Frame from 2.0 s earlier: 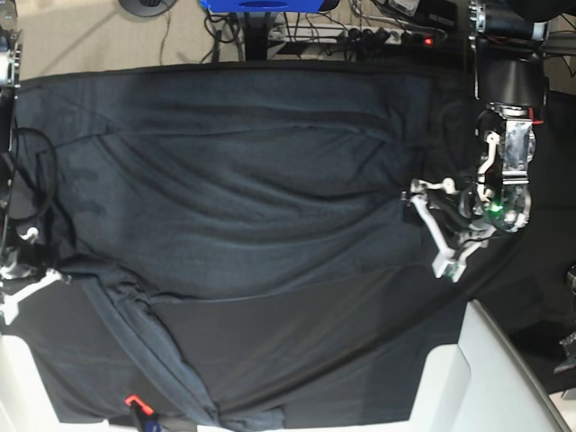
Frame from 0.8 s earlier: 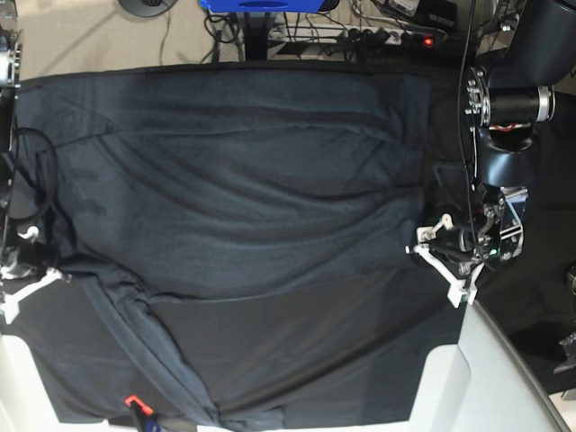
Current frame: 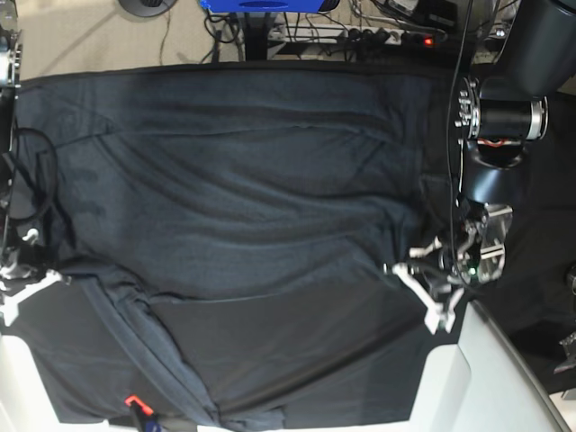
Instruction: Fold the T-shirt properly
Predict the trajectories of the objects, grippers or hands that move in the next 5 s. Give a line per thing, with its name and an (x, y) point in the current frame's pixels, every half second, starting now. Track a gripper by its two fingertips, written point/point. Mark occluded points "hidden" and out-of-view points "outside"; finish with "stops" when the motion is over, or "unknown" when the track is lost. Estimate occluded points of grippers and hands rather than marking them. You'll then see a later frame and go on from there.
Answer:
dark navy long-sleeved T-shirt: (212, 197) (213, 203) (214, 202) (215, 200) (215, 197) (212, 192) (210, 187) (204, 175) (199, 166) stops
robot's left gripper: (407, 288)/(406, 288) (408, 321)/(406, 321) (405, 314)/(403, 314) (416, 311)/(415, 311) (431, 300)/(430, 300) (414, 276)/(413, 276) (408, 260)/(407, 260) (430, 237)/(429, 237) (419, 214)/(417, 213) (426, 209)/(425, 208) (435, 201)/(434, 201)
robot's right gripper: (43, 280)/(43, 280) (22, 295)/(22, 295) (30, 285)/(30, 285) (35, 280)/(35, 280) (38, 262)/(38, 262) (41, 245)/(41, 245) (30, 229)/(29, 229) (17, 211)/(17, 211) (0, 201)/outside (6, 183)/(6, 183) (7, 183)/(6, 183)

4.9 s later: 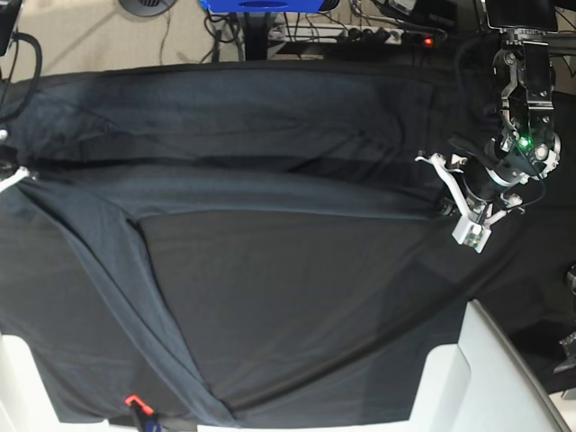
robot's left gripper: (442, 212)/(441, 211) (421, 192)/(420, 191) (438, 202)/(413, 190) (428, 215)/(428, 215) (415, 218)/(414, 218) (418, 218)/(418, 218) (418, 219)/(418, 219) (447, 202)/(446, 202) (484, 152)/(484, 152) stops
robot's right gripper: (5, 183)/(5, 183) (8, 182)/(8, 181) (18, 191)/outside (7, 208)/(6, 207) (8, 210)/(8, 209) (14, 208)/(14, 208) (10, 214)/(10, 214) (60, 261)/(46, 258) (105, 258)/(66, 250) (85, 246)/(84, 245) (77, 217)/(75, 217)

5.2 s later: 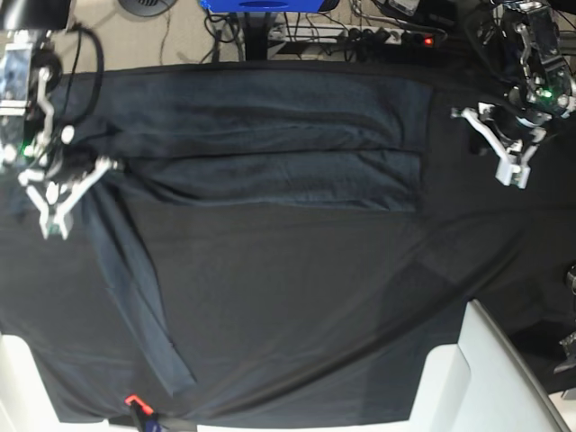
dark navy long-sleeved T-shirt: (200, 156) (201, 152) (201, 151) (201, 151) (201, 151) (201, 151) (201, 151) (206, 148) (211, 146) stops
robot's left gripper: (475, 153)/(475, 153) (470, 153)/(470, 153) (470, 153)/(470, 153) (470, 153)/(470, 153) (471, 146)/(470, 146) (469, 136)/(469, 135) (470, 144)/(470, 144) (471, 143)/(471, 143) (471, 143)/(471, 143) (471, 143)/(471, 143) (486, 135)/(485, 134)
robot's right gripper: (86, 187)/(85, 187) (70, 144)/(69, 144) (71, 135)/(69, 135) (84, 130)/(64, 127) (100, 255)/(60, 252) (98, 246)/(64, 239) (92, 243)/(91, 243) (137, 221)/(136, 222) (216, 177)/(215, 178) (223, 151)/(222, 152) (177, 237)/(149, 240)

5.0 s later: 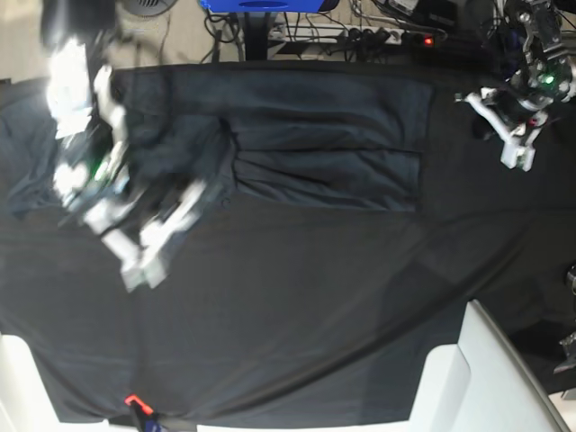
dark navy long-sleeved T-shirt: (211, 146) (211, 146) (212, 144) (213, 141) (214, 139) (214, 139) (214, 139) (214, 139) (214, 139) (229, 139) (257, 138)
robot's left gripper: (486, 135)/(485, 134) (508, 119)/(508, 119) (506, 110)/(506, 110) (523, 110)/(523, 110) (523, 113)/(523, 113) (523, 119)/(522, 119) (512, 127)/(511, 127) (468, 145)/(428, 138) (408, 159)/(370, 153) (386, 151)/(384, 151) (455, 151)/(453, 151)
robot's right gripper: (177, 237)/(149, 240) (153, 250)/(130, 246) (142, 245)/(141, 244) (267, 166)/(266, 167) (358, 144)/(357, 145) (370, 140)/(369, 141) (404, 133)/(359, 171) (284, 130)/(235, 155) (286, 116)/(237, 142) (275, 118)/(235, 138) (202, 137)/(159, 144)

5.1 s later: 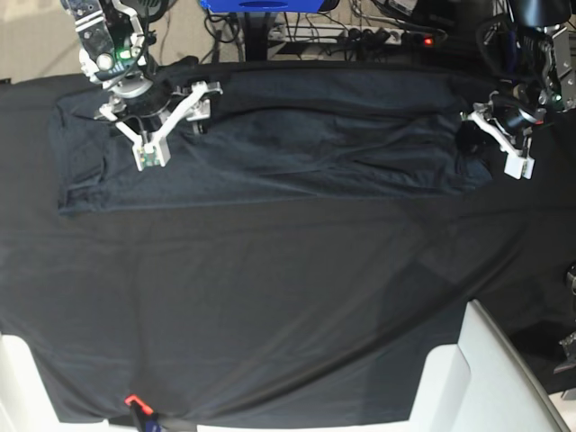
dark navy long-sleeved T-shirt: (263, 138) (246, 138) (221, 138) (211, 138) (206, 138) stops
robot's left gripper: (464, 151)/(463, 151) (402, 140)/(400, 139) (302, 131)/(300, 129) (255, 149)/(253, 146) (246, 159)/(244, 157) (238, 165)/(236, 162) (207, 164)/(182, 130) (240, 199)/(240, 199) (301, 173)/(300, 172) (270, 150)/(270, 150) (227, 110)/(227, 110)
robot's right gripper: (201, 138)/(159, 144) (199, 141)/(156, 147) (146, 156)/(105, 156) (148, 151)/(107, 151) (149, 145)/(107, 145) stops

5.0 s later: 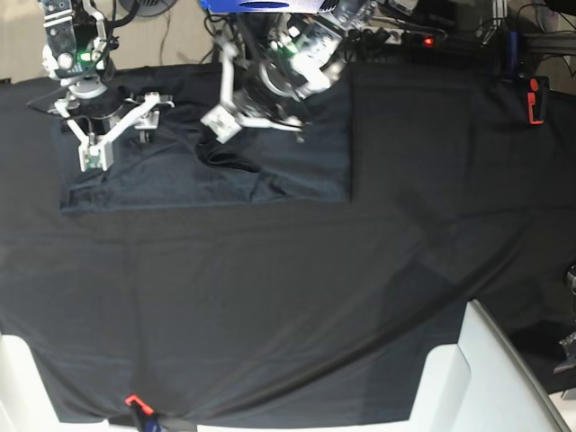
robot's left gripper: (227, 110)/(227, 110) (209, 115)/(209, 115) (264, 151)/(264, 151) (238, 173)/(238, 173) (206, 197)/(205, 197) (307, 196)/(307, 196) (470, 150)/(470, 150) (442, 126)/(441, 126) stops
robot's right gripper: (147, 146)/(106, 146) (147, 146)/(106, 146) (148, 146)/(107, 146) (148, 146)/(107, 146) (148, 146)/(108, 146) (232, 106)/(189, 119) (260, 101)/(219, 116) (256, 103)/(215, 117) (243, 115)/(226, 121) (218, 113)/(216, 114) (204, 114)/(202, 115)

